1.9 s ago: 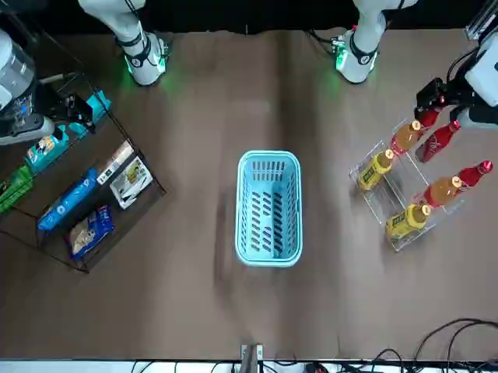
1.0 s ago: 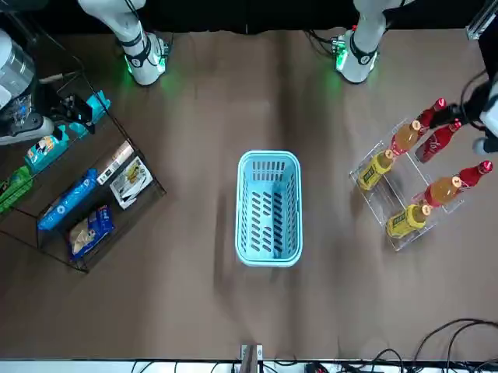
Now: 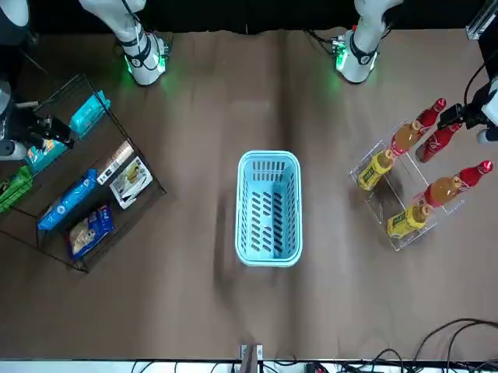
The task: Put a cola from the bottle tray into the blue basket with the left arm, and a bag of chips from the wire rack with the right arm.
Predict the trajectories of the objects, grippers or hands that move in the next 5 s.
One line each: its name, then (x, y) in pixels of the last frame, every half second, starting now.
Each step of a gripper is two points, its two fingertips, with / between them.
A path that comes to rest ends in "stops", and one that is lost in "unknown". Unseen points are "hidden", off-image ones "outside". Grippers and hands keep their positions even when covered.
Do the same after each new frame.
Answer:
red cola bottle: (437, 142) (437, 142) (437, 142) (437, 142) (437, 142) (437, 142) (442, 136) (457, 126) (448, 126) (404, 128) (363, 140)
teal bag of chips: (47, 149) (47, 149) (47, 149) (47, 149) (47, 149) (47, 149) (46, 148) (44, 148) (36, 138) (51, 138) (98, 132)
left gripper: (72, 145)/(67, 129) (67, 137)/(61, 120) (65, 136)/(60, 121) (64, 137)/(57, 124) (63, 139)/(57, 126) (61, 141)/(57, 130) (57, 141)/(54, 132) (52, 140)/(50, 131) (41, 128)/(38, 120) (54, 128)/(52, 121) (102, 122)/(100, 114)
right gripper: (440, 128)/(441, 118) (441, 129)/(441, 119) (443, 129)/(443, 119) (447, 128)/(445, 121) (449, 128)/(446, 122) (450, 127)/(447, 121) (456, 120)/(453, 115) (474, 106)/(470, 101) (463, 106)/(459, 101) (415, 109)/(409, 105) (373, 125)/(366, 120)

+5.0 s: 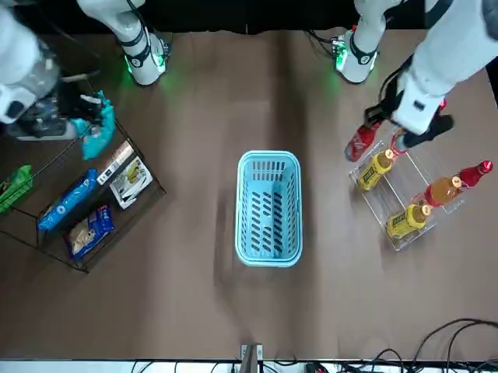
red cola bottle: (363, 140) (324, 159) (301, 169) (285, 177) (280, 181) stops
teal bag of chips: (98, 132) (163, 153) (198, 174) (220, 191) (231, 200) (238, 203) (244, 205) (250, 206) (256, 216) (262, 229) (265, 234)
left gripper: (102, 122)/(100, 114) (171, 145)/(172, 137) (205, 164)/(208, 157) (226, 181)/(229, 176) (236, 191)/(240, 186) (244, 195)/(247, 190) (248, 198)/(252, 193) (252, 202)/(255, 197) (251, 206)/(255, 202) (248, 212)/(252, 207) (218, 211)/(221, 205)
right gripper: (373, 125)/(366, 120) (328, 143)/(321, 139) (303, 154)/(295, 151) (286, 166)/(279, 163) (280, 176)/(272, 173) (279, 183)/(271, 180) (282, 188)/(275, 184) (288, 193)/(282, 187) (312, 186)/(307, 179) (345, 175)/(339, 168) (388, 147)/(384, 139)

